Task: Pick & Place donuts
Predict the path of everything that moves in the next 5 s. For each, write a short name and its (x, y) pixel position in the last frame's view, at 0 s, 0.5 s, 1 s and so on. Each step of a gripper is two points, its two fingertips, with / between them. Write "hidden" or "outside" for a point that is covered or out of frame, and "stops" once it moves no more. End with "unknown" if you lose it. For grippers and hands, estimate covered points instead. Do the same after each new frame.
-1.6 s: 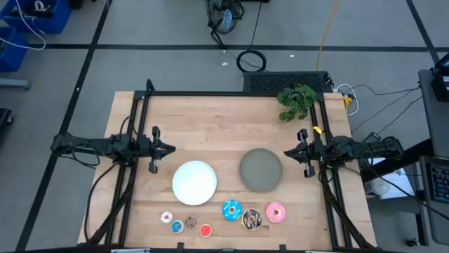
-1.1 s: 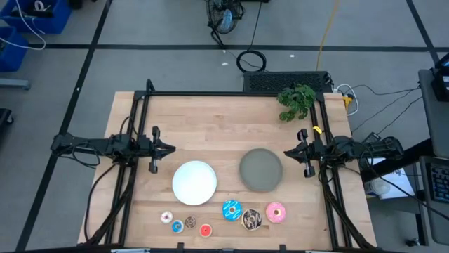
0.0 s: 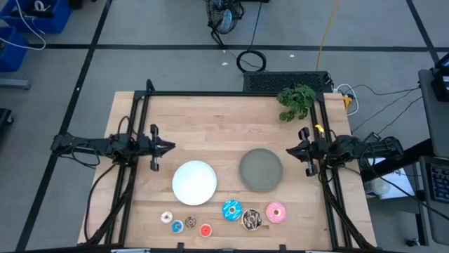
pink frosted donut: (276, 212) (276, 212) (276, 212) (276, 212) (276, 212) (276, 212) (276, 212) (277, 211) (279, 209) (282, 193) (286, 182)
robot's left gripper: (176, 143)/(176, 145) (175, 138)/(175, 140) (169, 124)/(170, 126) (170, 127)/(170, 129) (172, 130)/(172, 131) stops
robot's right gripper: (285, 152)/(285, 152) (280, 165)/(280, 165) (273, 194)/(273, 194) (272, 206)/(272, 206) (275, 210)/(276, 202) (278, 209)/(280, 198) (276, 213)/(278, 202) (277, 209)/(279, 200) (279, 205)/(279, 204) (281, 190)/(281, 189) (286, 180)/(286, 180)

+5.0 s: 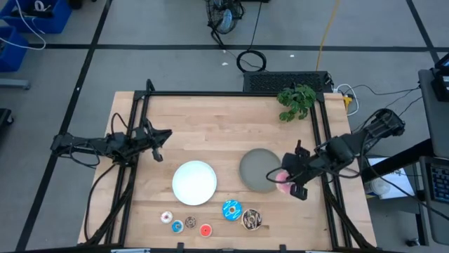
pink frosted donut: (286, 182) (287, 187) (276, 179) (265, 171) (253, 162) (257, 150) (258, 152) (258, 155) (260, 157) stops
robot's right gripper: (286, 180)/(286, 180) (287, 184)/(287, 184) (286, 183)/(286, 182) (269, 178)/(269, 178) (251, 158)/(251, 158) (257, 148)/(257, 147) (255, 151)/(255, 151) (256, 152)/(256, 152) (259, 155)/(259, 155) stops

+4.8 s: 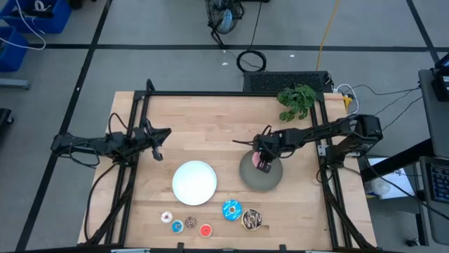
robot's right gripper: (260, 156)/(260, 156) (261, 158)/(261, 157) (259, 159)/(262, 154) (259, 159)/(261, 151) (259, 159)/(262, 149) (268, 162)/(269, 161) (263, 176)/(263, 175) (252, 193)/(252, 193) (245, 216)/(245, 216) (243, 212)/(243, 212) (246, 211)/(246, 211)

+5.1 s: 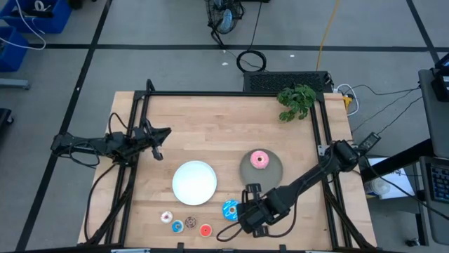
striped chocolate donut: hidden hidden hidden hidden (253, 219) (253, 219) (259, 217) (267, 215) (267, 212) (267, 210) hidden
robot's right gripper: (249, 211)/(249, 211) (249, 215)/(249, 215) (252, 220)/(250, 209) (251, 219)/(250, 207) (252, 217)/(250, 206) (252, 216)/(251, 210) (254, 215)/(254, 214) (265, 209)/(265, 209) (266, 207)/(266, 206) (267, 205)/(267, 205) (263, 201)/(263, 200)

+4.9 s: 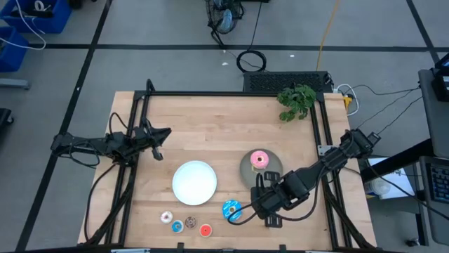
robot's right gripper: (264, 203)/(264, 202) (263, 187)/(263, 187) (268, 178)/(268, 178) (272, 170)/(272, 170) (269, 170)/(269, 170) (271, 171)/(272, 170) (271, 175)/(273, 168) (273, 174)/(275, 165) (262, 183)/(263, 176) (250, 202)/(250, 201) (245, 204)/(245, 204)

